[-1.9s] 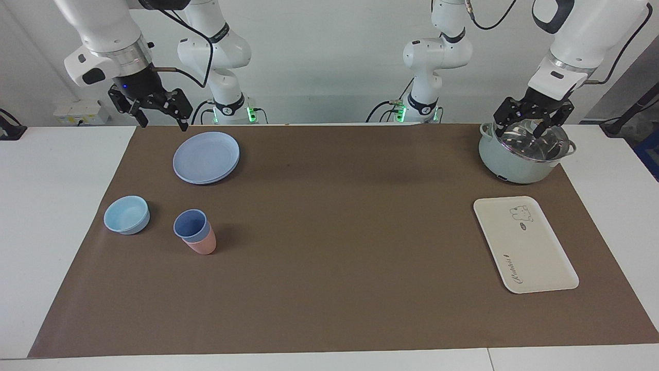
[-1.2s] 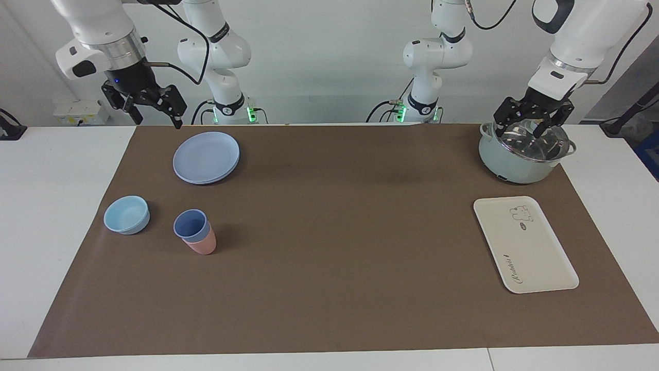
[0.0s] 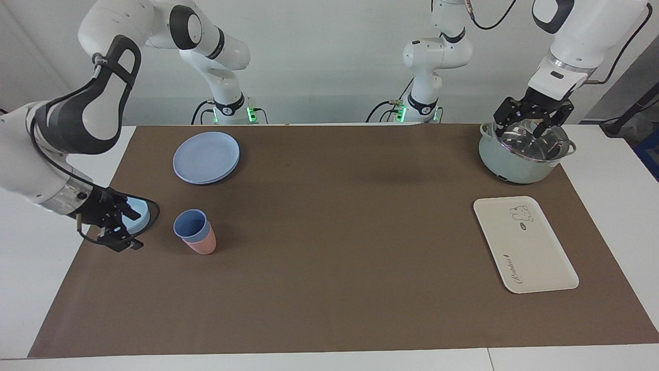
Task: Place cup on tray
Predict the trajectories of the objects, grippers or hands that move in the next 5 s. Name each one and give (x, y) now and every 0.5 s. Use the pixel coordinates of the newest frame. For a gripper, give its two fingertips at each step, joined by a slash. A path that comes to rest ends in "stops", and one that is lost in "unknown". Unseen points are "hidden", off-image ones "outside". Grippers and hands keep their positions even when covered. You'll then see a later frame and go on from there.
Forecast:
blue cup: (195, 229) (195, 229) (197, 228) (227, 220) (257, 212) (295, 203) (347, 188) (362, 180) (362, 182) (361, 183) (364, 177)
pink cup: (199, 237) (199, 237) (201, 237) (230, 230) (260, 223) (296, 214) (345, 202) (359, 192) (359, 194) (357, 196) (354, 199)
robot's left gripper: (500, 134)/(536, 134) (500, 134)/(536, 134) (500, 134)/(536, 134) (500, 134)/(536, 134) (500, 134)/(536, 134) (500, 134)/(536, 134) (479, 136)/(514, 137) (401, 153)/(431, 151) (371, 168)/(393, 167) (369, 182)/(384, 181) (375, 180)/(377, 180)
robot's right gripper: (138, 219)/(141, 246) (169, 235)/(170, 262) (194, 230)/(195, 255) (204, 223)/(204, 247) (235, 217)/(239, 237) (301, 205)/(307, 227) (349, 188)/(352, 210) (357, 183)/(359, 205) (356, 184)/(359, 207) stops

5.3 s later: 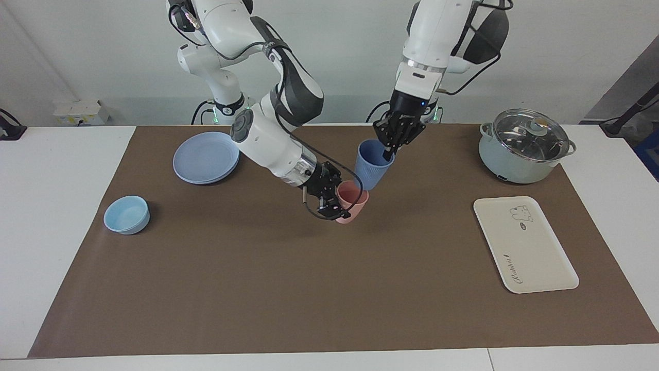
blue cup: (372, 166) (452, 157) (524, 191) (519, 208) (515, 214) stops
pink cup: (350, 202) (285, 223) (213, 231) (186, 230) stops
robot's left gripper: (388, 158)/(389, 158) (475, 151)/(477, 151) (548, 190)/(549, 190) (531, 206)/(533, 206) (533, 212)/(544, 212) (528, 190)/(562, 193) (490, 169)/(525, 172) (502, 128)/(540, 132) (478, 138)/(514, 140) stops
robot's right gripper: (347, 193)/(348, 216) (289, 216)/(283, 240) (215, 221)/(203, 245) (195, 221)/(183, 244) (191, 214)/(177, 241) (177, 204)/(167, 230) (175, 199)/(180, 218) (184, 182)/(204, 196) (165, 167)/(197, 170) (152, 144)/(189, 146) (152, 140)/(188, 142)

